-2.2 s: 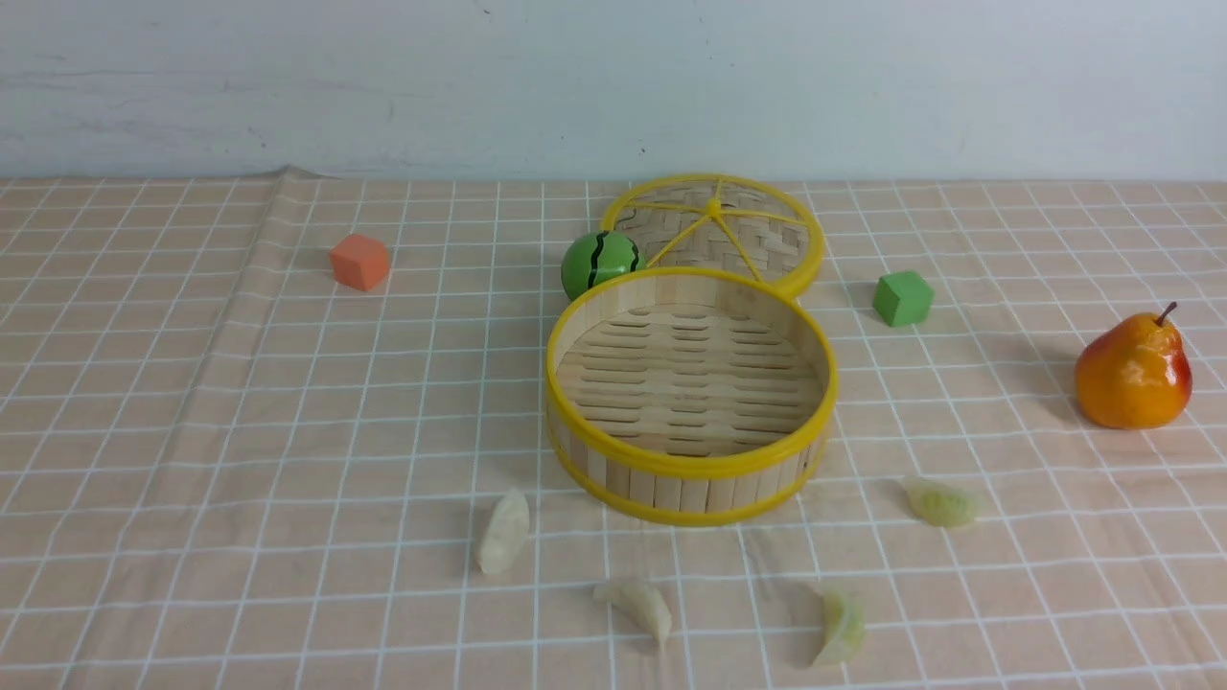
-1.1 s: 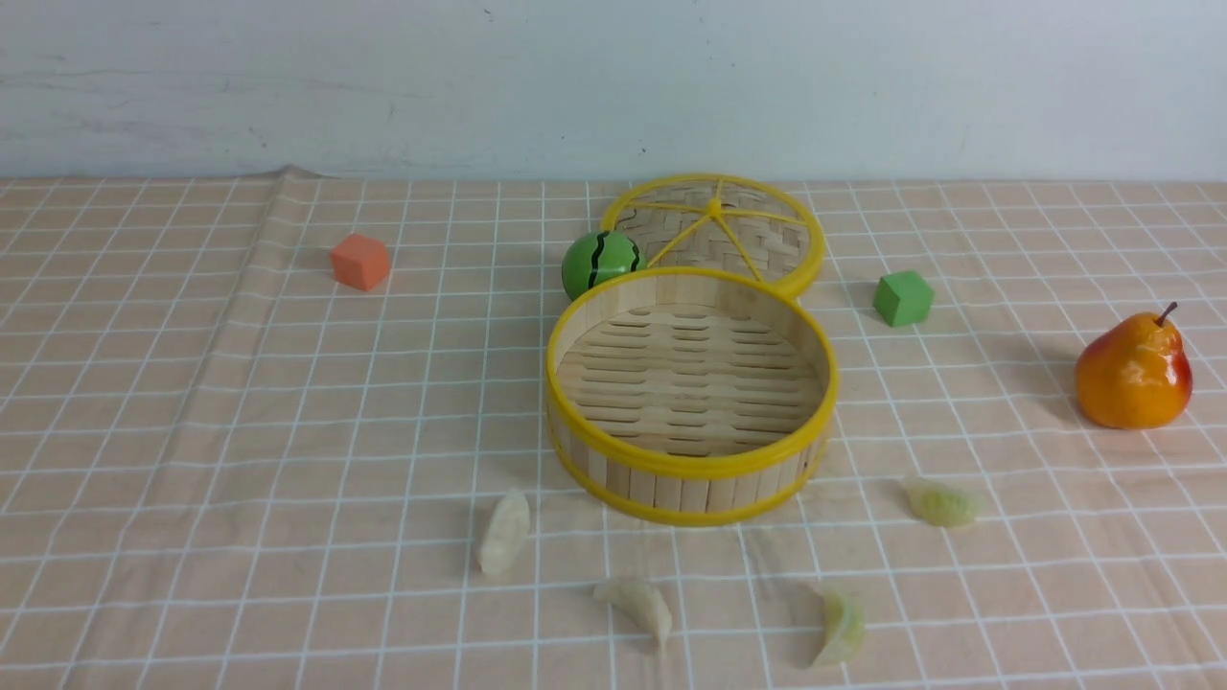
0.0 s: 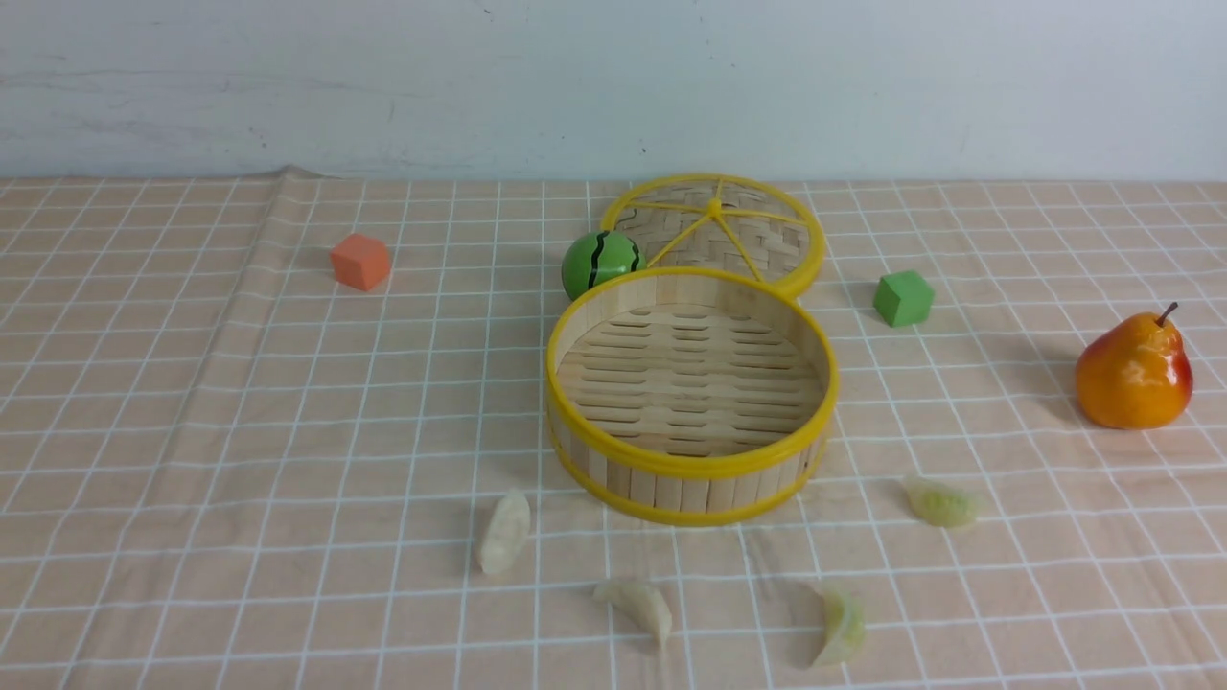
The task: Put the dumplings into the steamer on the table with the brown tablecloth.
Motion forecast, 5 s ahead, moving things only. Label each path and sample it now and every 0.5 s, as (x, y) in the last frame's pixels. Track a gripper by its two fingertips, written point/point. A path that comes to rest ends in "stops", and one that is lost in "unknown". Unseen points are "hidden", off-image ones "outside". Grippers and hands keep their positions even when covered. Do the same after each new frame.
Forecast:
white dumpling: (504, 533) (504, 533) (504, 533) (504, 533) (504, 533) (503, 533) (500, 532) (514, 478) (631, 349) (629, 377) (615, 380)
robot's left gripper: outside outside outside outside (199, 525)/(201, 525) (415, 520)/(493, 543) (465, 516)/(533, 536) (517, 427)/(542, 432) (631, 331)/(654, 331) (602, 337)/(658, 341) (545, 222)/(636, 232)

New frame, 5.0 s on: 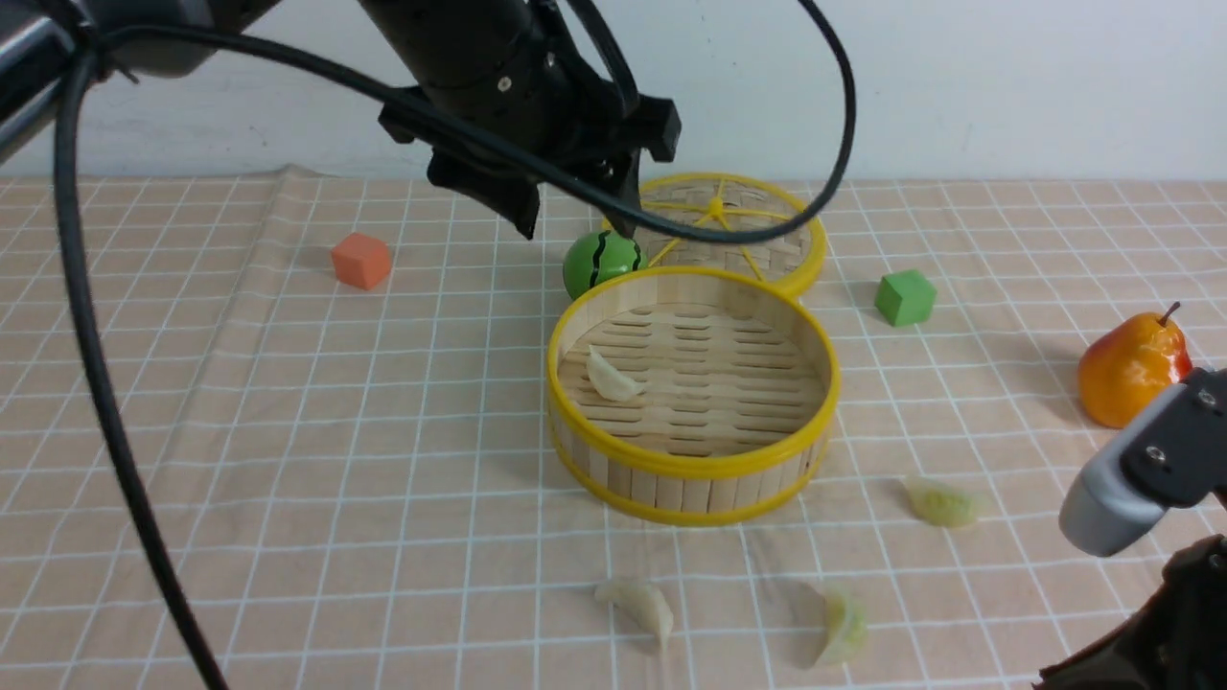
white dumpling: (638, 606) (638, 606) (638, 606) (664, 519) (709, 364) (700, 393) (695, 410) stops
pale green dumpling: (840, 627) (840, 627) (840, 627) (840, 627) (840, 627) (840, 627) (840, 627) (840, 627) (840, 627) (840, 555) (817, 460)
robot's left gripper: (545, 222)/(636, 232) (578, 517)/(673, 537) (609, 616)/(684, 620) (647, 582)/(677, 585) (710, 362)/(739, 367) (679, 411)/(712, 418) (661, 334)/(718, 347) outside (245, 53)/(245, 53) (123, 450)/(123, 450) (71, 469)/(71, 469)
robot's right gripper: outside outside/(1097, 688) outside outside outside outside outside (946, 641)/(961, 627) (818, 602)/(892, 582) (838, 622)/(865, 612) (740, 326)/(767, 315)

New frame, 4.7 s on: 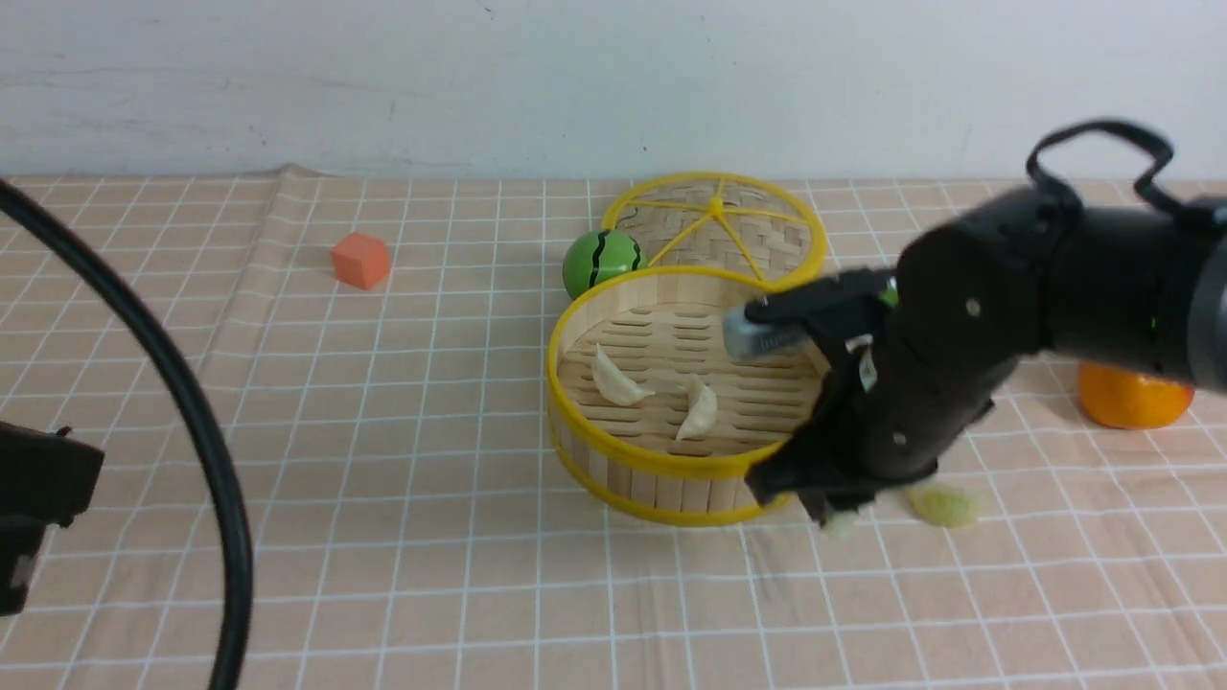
pale green dumpling: (840, 508) (803, 429) (773, 387) (763, 395) stops
pale green dumpling: (943, 504) (943, 504) (943, 504) (943, 504) hidden hidden hidden hidden (704, 347) stops
robot's left gripper: (80, 471)/(80, 471) (65, 487)/(65, 487) (81, 537)/(81, 537) (98, 552)/(98, 552) (106, 540)/(106, 540) (100, 534)/(101, 535) (92, 526)/(93, 527) (91, 526)/(94, 527) (95, 608)/(100, 610) outside outside
robot's right gripper: (810, 513)/(838, 501) (730, 336)/(756, 327) (754, 388)/(794, 377) (881, 342)/(944, 303) (952, 503)/(985, 454) (933, 525)/(946, 504) (823, 320)/(847, 309) (678, 332)/(703, 325) (693, 348)/(748, 329) (821, 138)/(839, 128) (1076, 82)/(1076, 82)

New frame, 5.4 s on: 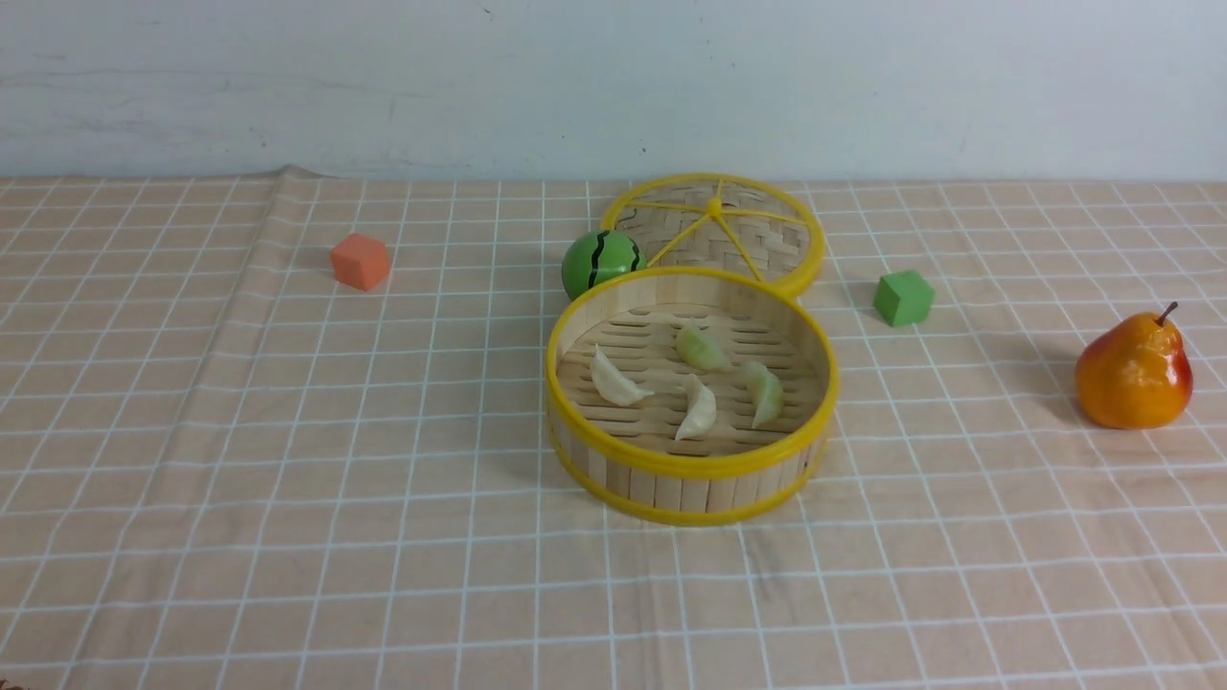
robot's left gripper: outside outside outside outside outside outside outside outside outside (30, 589)/(30, 589) outside

